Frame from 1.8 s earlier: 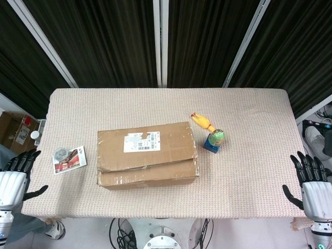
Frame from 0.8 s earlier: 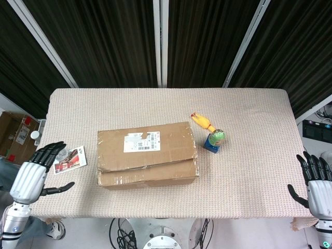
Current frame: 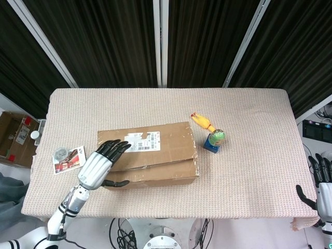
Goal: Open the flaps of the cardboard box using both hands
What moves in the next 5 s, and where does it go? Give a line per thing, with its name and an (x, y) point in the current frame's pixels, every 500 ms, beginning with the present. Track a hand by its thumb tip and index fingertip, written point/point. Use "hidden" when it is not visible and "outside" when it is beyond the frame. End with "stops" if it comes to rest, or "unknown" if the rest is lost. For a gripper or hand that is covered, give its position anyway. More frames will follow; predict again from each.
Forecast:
left robot hand: (129, 182)/(131, 145) (122, 172)/(129, 138) (116, 155)/(118, 121) (116, 125)/(116, 91) (102, 121)/(100, 86) (71, 145)/(64, 108) (42, 180)/(30, 144) (37, 188)/(25, 152) (36, 187)/(24, 151) (36, 187)/(24, 150) (39, 186)/(26, 149)
right robot hand: (297, 185)/(309, 157) (295, 184)/(307, 156) (295, 184)/(306, 155) (293, 184)/(304, 155) (281, 181)/(288, 151) (255, 172)/(252, 143) (209, 160)/(193, 127) (169, 161)/(153, 123) (155, 162)/(139, 127) (153, 161)/(138, 126) (156, 164)/(140, 123)

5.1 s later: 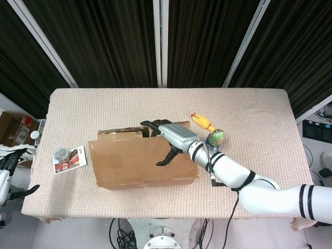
cardboard box: (146, 157) (145, 158) (148, 170) (148, 166) (148, 166) (148, 166) (148, 166) (151, 166) (152, 166) (154, 165) (157, 164)
left robot hand: (39, 186)/(27, 149) (44, 186)/(32, 148) (46, 185)/(32, 148) (52, 183)/(39, 145) (52, 184)/(39, 146) (46, 185)/(31, 148) (43, 186)/(28, 149) (45, 186)/(29, 149) (49, 185)/(35, 148) (57, 185)/(46, 148) (62, 185)/(54, 148)
right robot hand: (157, 164)/(141, 123) (167, 186)/(143, 141) (172, 210)/(143, 166) (194, 175)/(171, 137) (172, 164)/(147, 148) (156, 163)/(145, 156) (152, 164)/(145, 158) (156, 163)/(148, 155) (174, 159)/(164, 148) (199, 152)/(186, 143) (224, 145)/(206, 135)

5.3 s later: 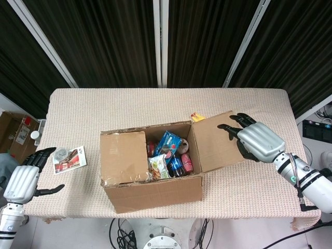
cardboard box: (160, 163) (160, 163) (160, 163) (160, 163) (158, 164) (156, 164) (153, 164) (153, 164) (148, 164) (148, 164) (152, 164)
left robot hand: (64, 185)/(56, 148) (81, 171)/(76, 131) (148, 169)/(168, 157) (152, 167)/(168, 158) (143, 163)/(155, 155) (135, 160)/(145, 151) (126, 158)/(135, 148) (107, 155)/(115, 146) (77, 152)/(84, 142) (35, 154)/(50, 132) (38, 179)/(26, 143)
right robot hand: (238, 142)/(218, 127) (252, 130)/(231, 107) (275, 125)/(258, 98) (283, 123)/(266, 97) (278, 123)/(261, 97) (274, 123)/(257, 97) (271, 124)/(253, 98) (262, 125)/(244, 100) (257, 126)/(239, 101) (254, 129)/(236, 104) (288, 153)/(282, 126)

